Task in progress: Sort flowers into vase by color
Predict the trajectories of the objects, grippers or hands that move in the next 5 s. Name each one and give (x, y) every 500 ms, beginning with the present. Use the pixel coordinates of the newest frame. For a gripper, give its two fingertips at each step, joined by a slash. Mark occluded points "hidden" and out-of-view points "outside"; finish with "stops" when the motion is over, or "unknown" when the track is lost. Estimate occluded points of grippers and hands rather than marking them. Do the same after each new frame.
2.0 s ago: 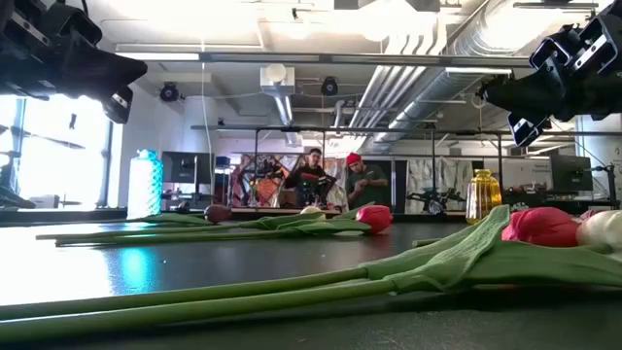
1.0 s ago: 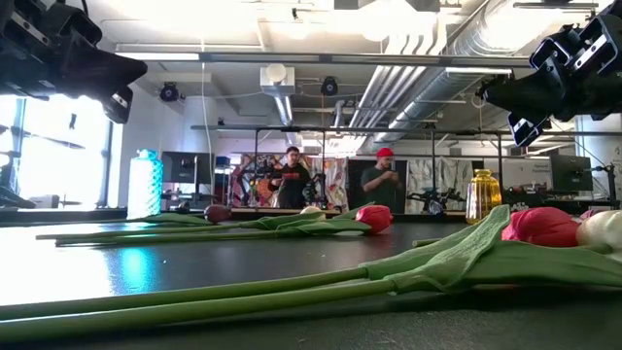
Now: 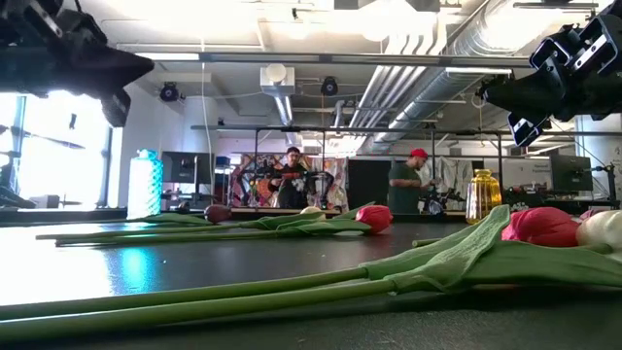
dark red tulip: (183, 217) (183, 217) (183, 217) (183, 217) (183, 217) (183, 217) (182, 205) (176, 149) (171, 92) (167, 51) (168, 72)
left gripper: (153, 63)/(153, 67) (160, 69)/(160, 73) (179, 70)/(179, 74) (214, 99)/(208, 110) (219, 157)/(211, 167) (217, 212)/(207, 216) (210, 205)/(202, 204) (200, 133)/(192, 133) (191, 61)/(183, 61) (183, 7)/(175, 8) (183, 29)/(176, 30)
right gripper: (477, 92)/(477, 95) (477, 92)/(477, 95) (472, 90)/(472, 94) (472, 87)/(474, 95) (450, 77)/(454, 91) (427, 69)/(432, 88) (418, 76)/(423, 92) (419, 80)/(423, 92) (421, 85)/(423, 92) stops

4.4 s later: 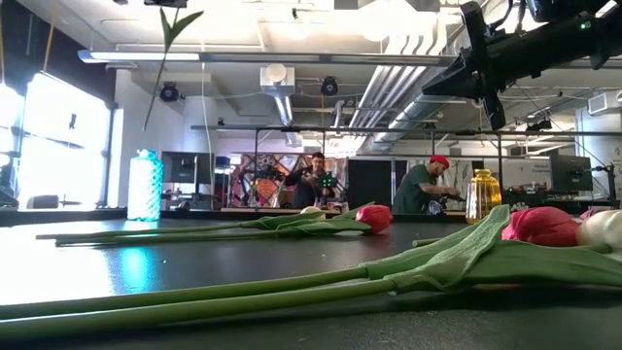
dark red tulip: (167, 47) (168, 68) (167, 90) (160, 112) (151, 120) (164, 124) stops
left gripper: (183, 3)/(175, 4) (183, 25)/(176, 26) (182, 50)/(175, 51) (178, 74)/(167, 74) (173, 72)/(153, 76) (169, 52)/(152, 61) outside outside outside (212, 3)/(208, 6) (223, 11)/(221, 15)
right gripper: (422, 88)/(423, 92) (422, 87)/(423, 91) (422, 86)/(423, 91) (421, 83)/(424, 95) (420, 80)/(427, 102) (423, 90)/(436, 114) (456, 125)/(470, 143) (488, 160)/(504, 173) (486, 158)/(501, 169) (485, 158)/(502, 167) (520, 199)/(541, 202)

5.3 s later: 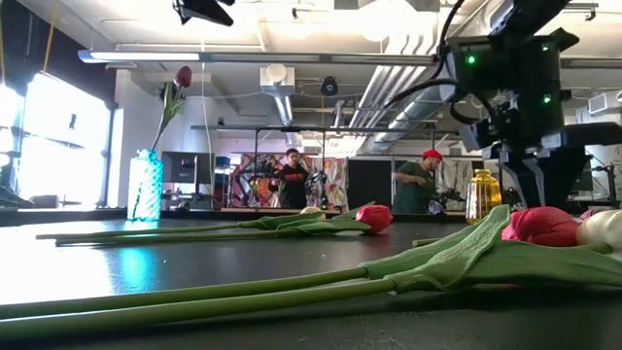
dark red tulip: hidden hidden hidden hidden hidden (472, 163) (434, 113) (372, 44) (346, 14) (319, 15) (260, 29)
white tulip: hidden hidden hidden hidden (491, 224) (462, 222) (426, 224) (411, 226) stops
left gripper: (234, 2)/(232, 24) (245, 20)/(242, 41) (247, 25)/(242, 44) (246, 28)/(244, 44) (246, 34)/(244, 46) (258, 22)/(255, 38) (286, 12)/(283, 23) (310, 8)/(308, 11) (327, 0)/(325, 3) outside outside
right gripper: (534, 218)/(560, 218) (540, 222)/(557, 222) (533, 225)/(557, 225) (536, 227)/(564, 227) (535, 226)/(550, 226) (493, 188)/(499, 188) (423, 112)/(429, 113) (363, 41)/(368, 42) (333, 6)/(338, 8) (333, 8)/(340, 12) (343, 29)/(356, 36)

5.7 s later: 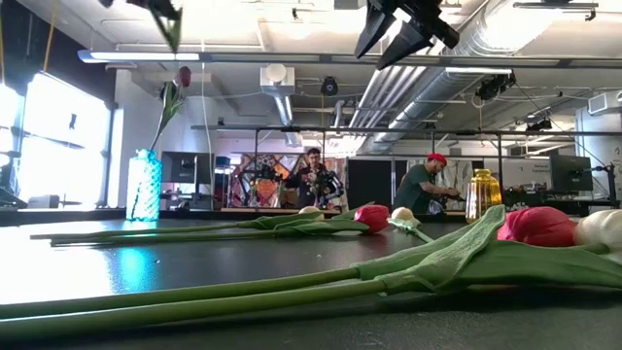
dark red tulip: (179, 49) (158, 59) (149, 66) (150, 66) (146, 52) (146, 61) (151, 60) (154, 80) (157, 112) (160, 119) (160, 119)
left gripper: (178, 17)/(172, 19) (166, 28)/(160, 29) (162, 32)/(156, 32) (164, 31)/(158, 31) (158, 16)/(153, 16) (162, 28)/(156, 28) (165, 26)/(160, 26) (165, 36)/(156, 37) (164, 51)/(149, 52) (158, 12)/(146, 11) (192, 0)/(182, 14)
right gripper: (357, 58)/(377, 69) (356, 66)/(375, 77) (355, 75)/(374, 84) (355, 76)/(374, 85) (355, 78)/(373, 86) (353, 76)/(372, 85) (353, 76)/(372, 85) (352, 76)/(372, 85) (352, 76)/(371, 85) (396, 125)/(421, 131) (462, 160)/(491, 167)

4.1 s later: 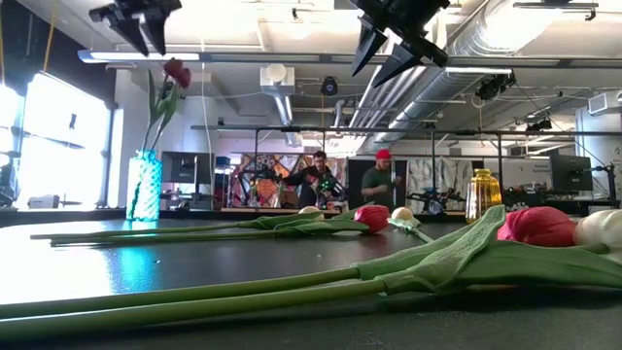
left gripper: (163, 54)/(148, 55) (156, 1)/(146, 0) (201, 0)/(191, 17) (214, 6)/(206, 25) (227, 12)/(221, 33) (237, 17)/(233, 39) (235, 14)/(232, 37) stops
right gripper: (352, 76)/(371, 86) (407, 137)/(433, 142) (475, 165)/(505, 173) outside outside outside outside outside outside outside outside

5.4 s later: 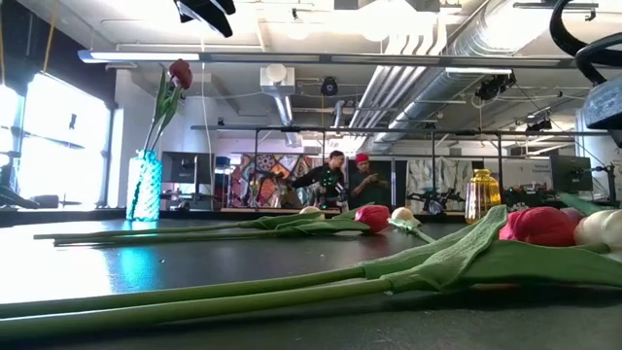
dark red tulip: (610, 216) (539, 121) (406, 10) (395, 0) hidden hidden hidden (171, 24) (151, 45) (151, 70) (149, 83)
left gripper: (234, 13)/(231, 36) (242, 23)/(239, 27) outside outside outside outside outside (157, 17)/(151, 19) (160, 32)/(153, 34) (159, 55)/(153, 57) (157, 69)/(151, 70)
right gripper: outside (562, 122)/(570, 123) outside outside outside outside outside outside outside outside (370, 4)/(386, 11)

